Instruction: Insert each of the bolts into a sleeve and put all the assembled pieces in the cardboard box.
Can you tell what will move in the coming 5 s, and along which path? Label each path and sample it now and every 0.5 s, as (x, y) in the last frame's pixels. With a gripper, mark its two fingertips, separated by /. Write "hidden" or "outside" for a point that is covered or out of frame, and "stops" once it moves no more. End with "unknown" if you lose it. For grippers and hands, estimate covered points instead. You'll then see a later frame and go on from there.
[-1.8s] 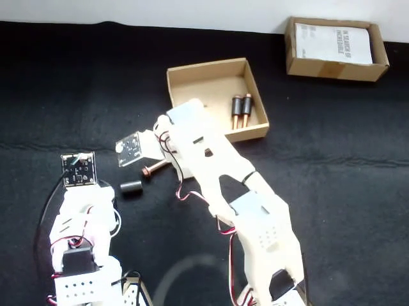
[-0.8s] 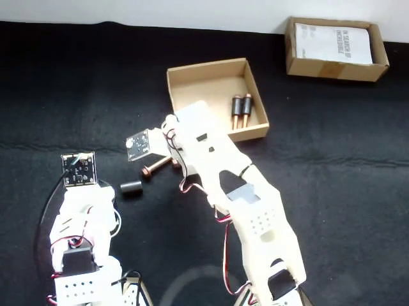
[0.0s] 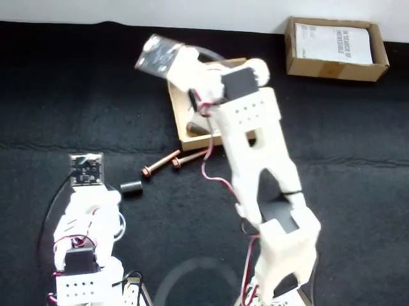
shallow open cardboard box: (217, 103) (217, 103) (217, 103) (217, 103) (217, 103) (217, 103) (217, 103) (217, 103) (216, 97) (214, 93) (214, 92)
black sleeve: hidden hidden (251, 195) (260, 203) (271, 205) (281, 201) stops
copper bolt: (192, 157) (192, 157) (192, 157) (192, 157) (192, 157) (192, 157) (192, 157) (192, 157) (173, 146) (162, 140) (162, 139)
copper bolt: (160, 163) (160, 163) (160, 163) hidden hidden hidden hidden (160, 163) (154, 158) (151, 154) (151, 154)
copper bolt in black sleeve: hidden hidden (236, 112) (236, 112) (236, 112) (236, 112) (236, 112) (236, 112) (232, 108) (230, 105) (230, 104)
copper bolt in black sleeve: (203, 129) (203, 129) (203, 129) (203, 129) (203, 129) (203, 129) (203, 129) (203, 129) (194, 123) (189, 117) (187, 115)
left gripper: (99, 184)/(104, 184) (114, 175)/(119, 175) (129, 167)/(134, 167) (147, 151)/(153, 152) (167, 136)/(176, 137) (174, 151)/(188, 153) (173, 156)/(189, 162) (171, 157)/(187, 170) (156, 137)/(170, 146) (147, 126)/(159, 133) (145, 127)/(157, 133)
right gripper: (222, 111)/(216, 125) (238, 149)/(232, 163) (254, 188)/(249, 201) (264, 196)/(258, 209) (275, 198)/(269, 211) (285, 194)/(280, 208) stops

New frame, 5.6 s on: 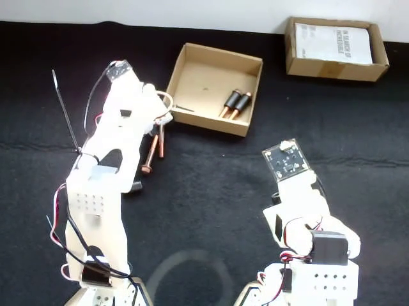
black sleeve: (281, 197) (281, 192) (279, 190) (262, 189) (243, 173) (230, 164) (225, 165) (225, 165) (224, 165) (221, 166) (221, 164)
copper bolt: (162, 139) (158, 140) (153, 135) (157, 118) (185, 107) (216, 110) (228, 98) (224, 84) (202, 116) (210, 140) (218, 128)
left gripper: (143, 128)/(155, 133) (147, 130)/(156, 131) (146, 125)/(154, 124) (151, 108)/(159, 107) (180, 95)/(188, 95) (213, 94)/(222, 95) (225, 82)/(235, 84) (219, 72)/(233, 77) (196, 104)/(211, 115) (204, 132)/(216, 139) (213, 119)/(225, 126)
right gripper: (285, 191)/(279, 204) (286, 186)/(279, 199) (284, 184)/(275, 196) (267, 183)/(256, 194) (249, 170)/(234, 174) (236, 162)/(220, 163) (232, 163)/(215, 164) (232, 163)/(215, 164) (231, 163)/(215, 165) (227, 164)/(212, 168) (227, 159)/(212, 165)

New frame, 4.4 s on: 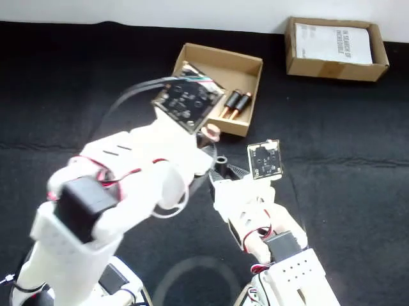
black sleeve: (221, 166) (221, 164) (220, 161) (219, 155) (218, 154) (218, 152) (217, 150) (216, 149) (216, 132) (209, 88) (209, 56)
copper bolt: (208, 143) (217, 131) (222, 121) (223, 119) (221, 129) (219, 140) (217, 148) (216, 149) (216, 132) (209, 89) (209, 58)
left gripper: (203, 135)/(214, 142) (211, 122)/(223, 129) (216, 110)/(229, 118) (217, 105)/(231, 114) (215, 113)/(233, 123) (213, 122)/(234, 131) (206, 132)/(234, 147) (181, 150)/(220, 179) (146, 158)/(151, 160) (99, 161)/(104, 162) (68, 162)/(74, 162)
right gripper: (228, 164)/(212, 169) (227, 160)/(212, 165) (226, 154)/(212, 160) (226, 148)/(211, 153) (226, 148)/(210, 152) (225, 148)/(209, 150) (225, 147)/(208, 148) (224, 145)/(206, 147) (224, 129)/(205, 129) (217, 87)/(198, 88) (217, 57)/(200, 58)

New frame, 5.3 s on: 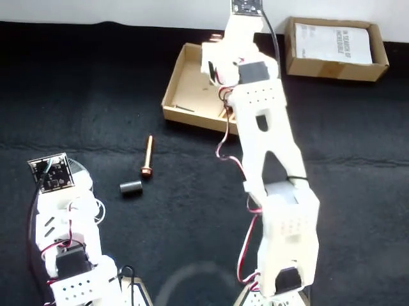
black sleeve: (216, 48) hidden hidden hidden (224, 101) stops
copper bolt: (216, 50) (221, 96) hidden hidden (223, 104) stops
left gripper: (65, 160)/(70, 159) (81, 182)/(86, 181) (81, 182)/(86, 181) (78, 182)/(83, 182) (68, 185)/(73, 184) outside outside outside outside outside outside
right gripper: (224, 50)/(208, 50) (229, 91)/(215, 92) (219, 100)/(201, 103) (195, 113)/(175, 118) (147, 143)/(129, 152) (142, 167)/(128, 182) (136, 177)/(128, 196) (132, 177)/(128, 196) (130, 179)/(131, 195) (129, 180)/(131, 194) (139, 158)/(139, 171)

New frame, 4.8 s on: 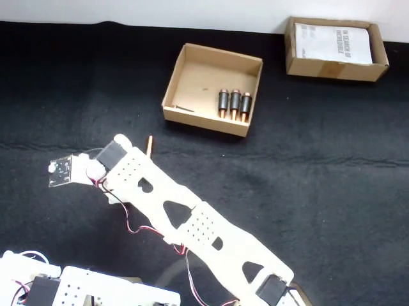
black sleeve: hidden hidden hidden hidden hidden (391, 258) (363, 233) (360, 208) (363, 207) (361, 206) (359, 205)
copper bolt: (148, 157) (148, 157) (148, 157) (148, 157) (148, 157) (148, 157) (148, 157) (148, 157) hidden hidden (116, 135)
left gripper: outside outside outside outside (44, 229)/(49, 226) (81, 191)/(86, 190) (111, 163)/(118, 162) (136, 158)/(146, 158) (153, 164)/(166, 167) (127, 154)/(140, 164) (79, 129)/(89, 140)
right gripper: (129, 181)/(132, 194) (154, 124)/(150, 137) (216, 65)/(204, 74) (329, 72)/(310, 78) (399, 190)/(382, 193) (398, 250)/(380, 247) (378, 219)/(352, 213) (373, 196)/(352, 190) (376, 195)/(355, 189) (373, 193)/(352, 189) (371, 193)/(351, 187)

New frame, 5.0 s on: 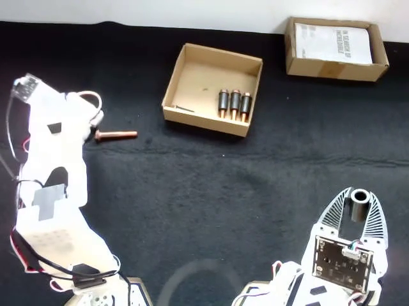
black sleeve: (359, 205) (353, 202) (351, 202) (349, 202) (347, 201) (347, 201) (342, 197) (306, 180) (236, 178) (210, 176) (224, 156)
copper bolt: (116, 135) (116, 136) (116, 136) (116, 136) (116, 136) (115, 140) (115, 143) (119, 127) (162, 132) (202, 130) (206, 113)
left gripper: (79, 129)/(89, 140) (86, 124)/(94, 140) (93, 126)/(100, 143) (100, 127)/(105, 147) (106, 129)/(109, 148) (107, 135)/(107, 143) (109, 135)/(107, 139) (114, 118)/(121, 116) (159, 119)/(167, 119) (199, 115)/(208, 117) (202, 102)/(212, 104)
right gripper: (371, 193)/(351, 187) (365, 191)/(345, 187) (362, 191)/(343, 187) (359, 191)/(340, 188) (357, 191)/(338, 188) (357, 191)/(338, 188) (352, 187)/(333, 184) (315, 171)/(296, 170) (242, 168)/(225, 172) (216, 165)/(200, 171) (229, 145)/(213, 151)

